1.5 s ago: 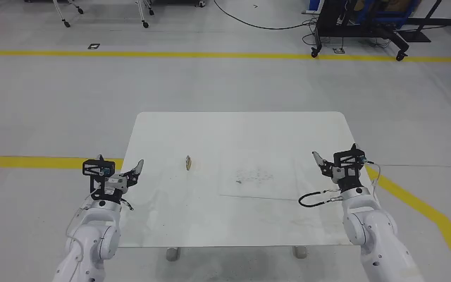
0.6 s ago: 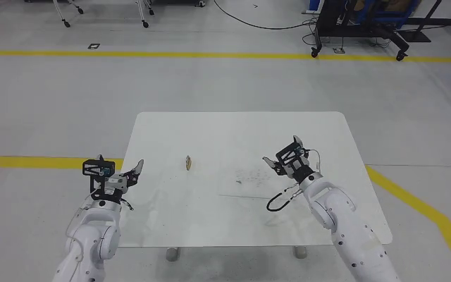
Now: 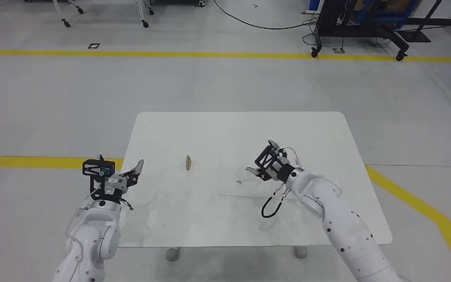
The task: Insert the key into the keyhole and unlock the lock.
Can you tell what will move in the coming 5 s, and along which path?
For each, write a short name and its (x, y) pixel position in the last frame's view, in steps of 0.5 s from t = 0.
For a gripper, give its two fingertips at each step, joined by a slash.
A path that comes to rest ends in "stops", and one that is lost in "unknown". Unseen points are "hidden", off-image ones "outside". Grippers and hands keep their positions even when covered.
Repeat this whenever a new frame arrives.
small metal key: (239, 182) hidden hidden hidden hidden hidden (243, 172) (241, 171) (244, 169) (247, 166) (244, 162)
robot's left gripper: (102, 157)/(147, 162) (102, 157)/(147, 162) (102, 157)/(147, 162) (102, 157)/(147, 162) (102, 157)/(147, 162) (113, 148)/(158, 157) (186, 128)/(218, 159) (212, 134)/(233, 167) (212, 141)/(231, 171) (190, 126)/(219, 154) (176, 128)/(211, 152)
robot's right gripper: (247, 171)/(272, 141) (240, 191)/(249, 156) (237, 190)/(239, 174) (238, 181)/(238, 181) (240, 175)/(240, 175) (241, 175)/(241, 175) (243, 174)/(243, 174) (240, 171)/(240, 171) (245, 168)/(245, 167) stops

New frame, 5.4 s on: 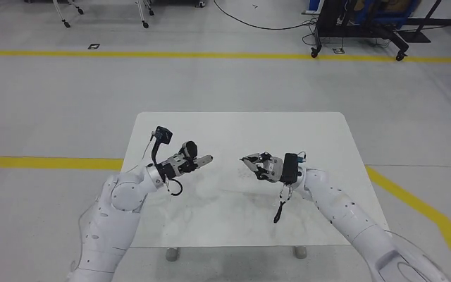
small metal key: (242, 159) (236, 159) (230, 159) (229, 159) (229, 159) (228, 159) (227, 158) (226, 154) (230, 165) (235, 179) (237, 183)
robot's left gripper: (196, 146)/(212, 159) (213, 151)/(204, 152) (220, 158)/(220, 162) (223, 158)/(225, 160) (226, 162)/(228, 164) (226, 162)/(226, 162) (225, 161)/(225, 161) (222, 156)/(223, 156) (223, 161)/(223, 161) (232, 182)/(232, 182) (235, 186)/(235, 187)
robot's right gripper: (243, 159)/(243, 158) (245, 157)/(245, 157) (230, 157)/(230, 157) (227, 158)/(227, 158) (228, 158)/(228, 158) (226, 159)/(226, 158) (226, 161)/(226, 156) (232, 163)/(231, 151) (239, 163)/(239, 150) (251, 191)/(249, 171) (239, 186)/(240, 177)

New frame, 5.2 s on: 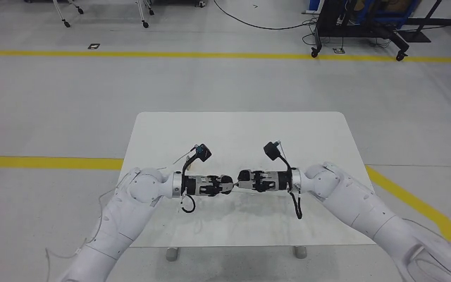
small metal key: (237, 184) (242, 177) (253, 163) (258, 157) (258, 157) (258, 157) (258, 157) (258, 157) (258, 157) (254, 156) (234, 152)
brass padlock: (188, 163) (188, 163) (188, 163) hidden (188, 163) (189, 163) (191, 163) (194, 157) (197, 150) (204, 147) (209, 147)
robot's left gripper: (235, 186)/(235, 187) (234, 185)/(235, 185) (219, 164)/(226, 178) (199, 146)/(211, 161) (172, 151)/(200, 163) (182, 156)/(199, 163) (189, 157)/(196, 160) (191, 157)/(192, 157) (198, 146)/(199, 146) (205, 144)/(205, 145) (207, 142)/(207, 142)
robot's right gripper: (238, 185)/(238, 178) (237, 182)/(237, 182) (252, 164)/(252, 164) (260, 157)/(260, 157) (260, 157)/(260, 157) (260, 157)/(260, 157) (260, 157)/(260, 157) (260, 157)/(260, 157) (260, 157)/(260, 157) (259, 157)/(259, 156) (236, 148)/(236, 147)

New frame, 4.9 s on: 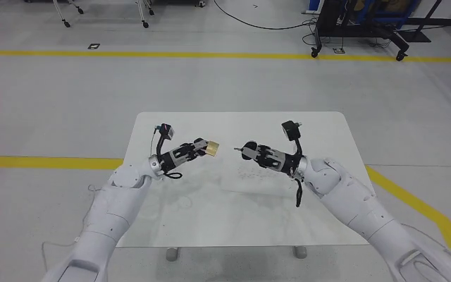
small metal key: (240, 149) (209, 160) (217, 146) (224, 132) (230, 121) (222, 129) (215, 140) (218, 141) (239, 142) (242, 143) (237, 146)
brass padlock: (209, 147) (206, 146) (208, 144) (209, 143) (218, 151) (216, 156) (206, 156) (204, 156) (213, 142) (216, 137) (217, 135)
robot's left gripper: (207, 142)/(207, 142) (204, 140)/(204, 140) (204, 140)/(203, 140) (206, 141)/(206, 141) (218, 150)/(218, 150) (219, 156)/(219, 156) (212, 150)/(212, 150) (207, 147)/(207, 147) (219, 135)/(219, 134) (217, 133)/(217, 133) (219, 129)/(219, 129)
robot's right gripper: (242, 149)/(242, 149) (212, 160)/(212, 159) (202, 158)/(202, 158) (215, 137)/(215, 137) (232, 122)/(233, 122) (223, 127)/(223, 127) (216, 140)/(216, 140) (221, 140)/(221, 140) (241, 141)/(241, 141) (246, 143)/(246, 143) (239, 146)/(239, 146)

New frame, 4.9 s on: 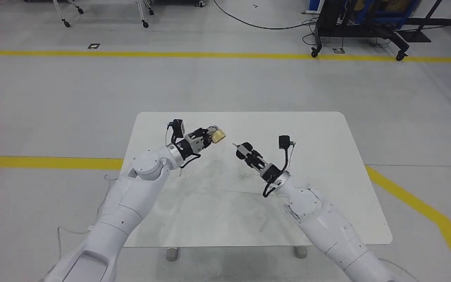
small metal key: (237, 146) (237, 146) (233, 145) (229, 146) (227, 146) (228, 145) (227, 144) (227, 143) (226, 143) (225, 144) (226, 147)
robot's left gripper: (219, 128)/(219, 128) (220, 132)/(220, 132) (222, 131)/(222, 131) (222, 131)/(222, 131) (221, 131)/(221, 130) (221, 131)/(221, 130) (221, 130)/(221, 130) (222, 130)/(222, 130) (222, 131)/(222, 131) (219, 130)/(219, 130) (225, 137)/(225, 136)
robot's right gripper: (239, 145)/(239, 145) (239, 146)/(239, 146) (234, 146)/(235, 146) (231, 145)/(231, 145) (230, 145)/(230, 145) (230, 143)/(230, 143) (230, 143)/(230, 143) (227, 144)/(227, 144) (228, 140)/(228, 140) (240, 134)/(242, 142) (233, 142)/(227, 144)

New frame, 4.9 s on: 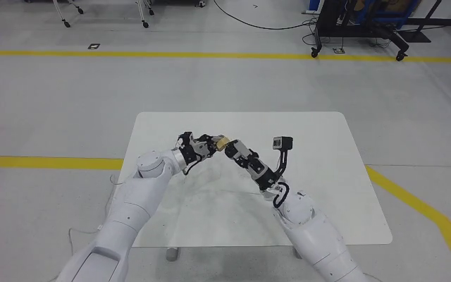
small metal key: (227, 147) (225, 145) (225, 142) (222, 138) (223, 138) (223, 139) (223, 139) (223, 139) (222, 142) (229, 154) (236, 167)
brass padlock: (221, 142) (219, 140) (218, 139) (217, 132) (218, 131) (218, 131) (217, 131) (216, 131) (216, 133) (224, 147) (231, 161)
robot's left gripper: (225, 137)/(225, 137) (224, 135)/(224, 135) (224, 134)/(224, 133) (219, 125)/(218, 124) (219, 123)/(219, 123) (220, 123)/(220, 123) (221, 124)/(221, 124) (216, 120)/(216, 119) (217, 121)/(217, 121) (239, 146)/(239, 146) (230, 160)/(238, 159)
robot's right gripper: (239, 142)/(230, 145) (224, 138)/(224, 138) (226, 132)/(226, 132) (233, 132)/(235, 132) (230, 137)/(221, 156) (226, 138)/(225, 139) (222, 139)/(222, 139) (223, 137)/(223, 138) (278, 116)/(247, 139) (336, 112)/(293, 127) (336, 112)/(293, 127)

